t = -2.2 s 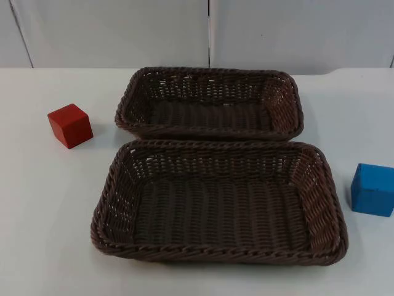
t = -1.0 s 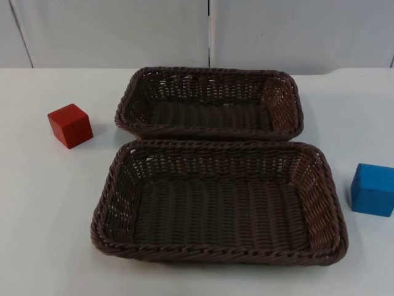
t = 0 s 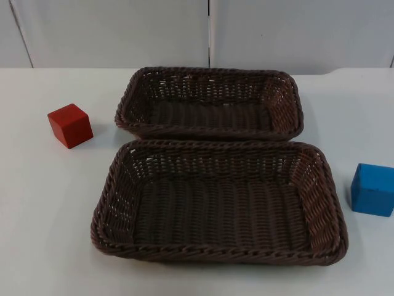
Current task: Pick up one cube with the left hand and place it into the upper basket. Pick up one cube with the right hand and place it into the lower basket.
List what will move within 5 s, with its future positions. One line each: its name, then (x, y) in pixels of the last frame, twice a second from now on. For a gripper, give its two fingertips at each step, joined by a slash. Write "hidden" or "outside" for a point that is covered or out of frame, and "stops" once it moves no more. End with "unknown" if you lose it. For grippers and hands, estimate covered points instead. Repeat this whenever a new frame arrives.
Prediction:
robot's left gripper: outside outside outside outside (35, 22)/(92, 37) (58, 54)/(106, 73) (65, 83)/(105, 105) (57, 88)/(96, 109) (53, 102)/(90, 124) (53, 113)/(88, 137) (48, 115)/(84, 138)

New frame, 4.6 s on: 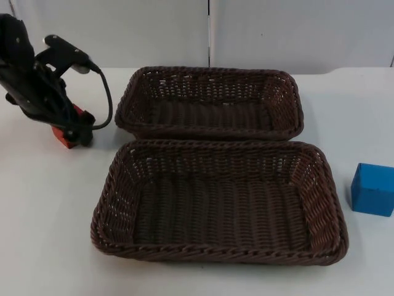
red cube: (70, 126) (70, 126) (62, 125) (62, 105) (61, 85) (77, 73) (118, 71) (159, 69) (170, 63) (177, 63) (188, 79)
robot's left gripper: (49, 115)/(84, 138) (48, 115)/(84, 138) (56, 121)/(76, 133) (49, 97)/(73, 106) (51, 77)/(77, 82) (59, 74)/(85, 76) (93, 72)/(117, 73) (152, 71)/(176, 76) (168, 63)/(193, 68) (169, 63)/(193, 68) (184, 75)/(207, 79)

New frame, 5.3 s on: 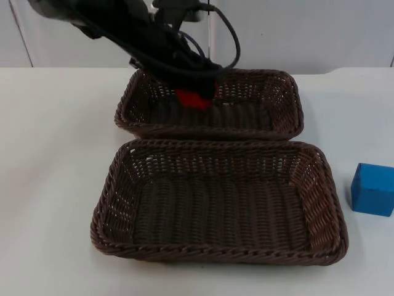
red cube: (196, 89) (198, 100) (197, 103) stops
robot's left gripper: (192, 88)/(213, 92) (192, 105)/(213, 109) (189, 105)/(215, 110) (191, 78)/(221, 84) (191, 31)/(224, 36) (174, 1)/(210, 6) outside outside outside outside outside

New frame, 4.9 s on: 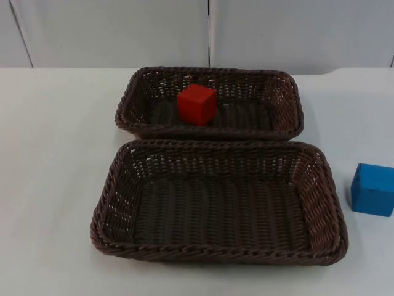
robot's right gripper: outside outside outside outside outside outside outside outside (372, 153)/outside (355, 162)/outside (349, 190)/outside

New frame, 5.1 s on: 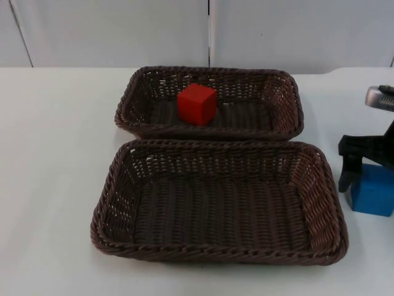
blue cube: (374, 189) (379, 169) (385, 140) hidden hidden hidden (352, 78) (316, 114) (256, 174) (233, 192) (220, 199)
robot's right gripper: (349, 190)/outside (357, 193)/(388, 201) (369, 143)/outside outside outside outside (386, 89)/outside (283, 131)/(310, 118) (229, 193)/(254, 176) (210, 197)/(233, 181) (208, 209)/(231, 192)

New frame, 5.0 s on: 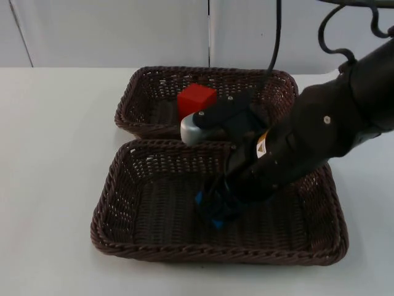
robot's right gripper: (208, 209)/(231, 192) (204, 212)/(234, 190) (206, 148)/(240, 128) (223, 36)/(265, 20) outside outside outside outside outside outside outside

